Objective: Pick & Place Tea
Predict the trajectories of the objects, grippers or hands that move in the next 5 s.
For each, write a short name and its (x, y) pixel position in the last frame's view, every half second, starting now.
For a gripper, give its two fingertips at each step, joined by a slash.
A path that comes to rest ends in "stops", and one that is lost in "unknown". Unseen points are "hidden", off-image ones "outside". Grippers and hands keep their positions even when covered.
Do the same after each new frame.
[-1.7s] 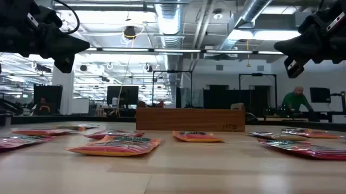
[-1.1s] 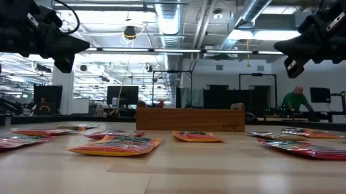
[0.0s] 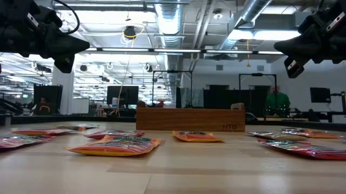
beige tea packet with dark label: (294, 131) (294, 131) (294, 131) (294, 131) (294, 131) (294, 131) (294, 131) (294, 131) (294, 131) (290, 131) (285, 130)
robot's right gripper: (274, 48)/(274, 48) (274, 48)/(274, 48) (270, 27)/(270, 27) outside (251, 36)/(251, 36) (287, 75)/(287, 75) (293, 96)/(298, 96) (291, 110)/(297, 109) (296, 129)/(304, 125) (285, 130)/(293, 128) (284, 130)/(294, 128)

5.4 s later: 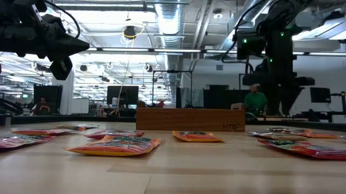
beige tea packet with dark label: (281, 130) (281, 130) (280, 130) (280, 130) (281, 130) (282, 130) (274, 116) (248, 83) (225, 73) (221, 84) (216, 89)
robot's right gripper: (275, 115)/(284, 115) (288, 123)/(291, 122) (283, 128)/(285, 126) (283, 134)/(285, 132) (280, 132)/(282, 131) (286, 130)/(286, 130) (273, 105)/(273, 105) (246, 69)/(246, 69) (227, 57)/(227, 57) (220, 74)/(220, 74) (215, 79)/(215, 79)

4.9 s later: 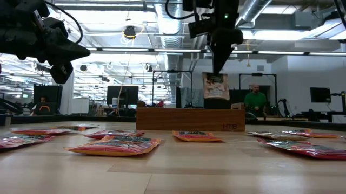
beige tea packet with dark label: (216, 86) (217, 99) (216, 100) (217, 105) (217, 110) stops
robot's right gripper: (215, 76)/(215, 76) (216, 87)/(216, 87) (216, 87)/(216, 87) (216, 87)/(216, 87) (217, 87)/(217, 87) (215, 75)/(215, 74) (205, 77)/(206, 77) (203, 88)/(203, 88) (212, 112)/(211, 112) (207, 115)/(207, 115) (207, 114)/(207, 114)

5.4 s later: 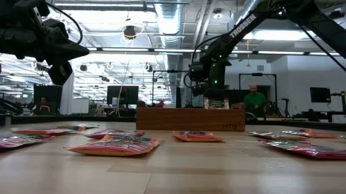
robot's right gripper: (212, 122)/(212, 122) (212, 122)/(212, 122) (213, 122)/(213, 122) (219, 122)/(219, 122) (210, 108)/(210, 108) (214, 108)/(216, 109) (212, 109)/(215, 110) (214, 114)/(218, 115) (212, 115)/(217, 117) (214, 121)/(219, 123) (215, 123)/(219, 124)

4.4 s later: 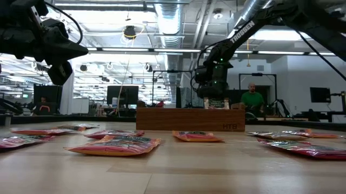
robot's right gripper: (212, 120)/(217, 122) (214, 123)/(219, 124) (219, 123)/(223, 124) (227, 124)/(230, 124) (225, 108)/(231, 110) (233, 107)/(242, 108) (232, 100)/(241, 100) (233, 91)/(243, 94) (234, 112)/(244, 114) (231, 121)/(240, 123) (233, 123)/(241, 124)

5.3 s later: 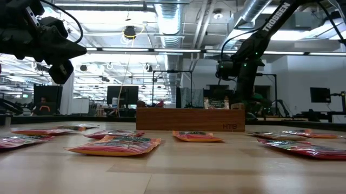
robot's right gripper: (233, 122)/(239, 124) (228, 116)/(235, 118) (225, 110)/(228, 112) (219, 103)/(221, 104) (230, 116)/(232, 117) (238, 110)/(240, 110) (230, 112)/(232, 112) (234, 118)/(246, 118) (232, 119)/(244, 119) (235, 130)/(247, 129) (236, 128)/(241, 128)

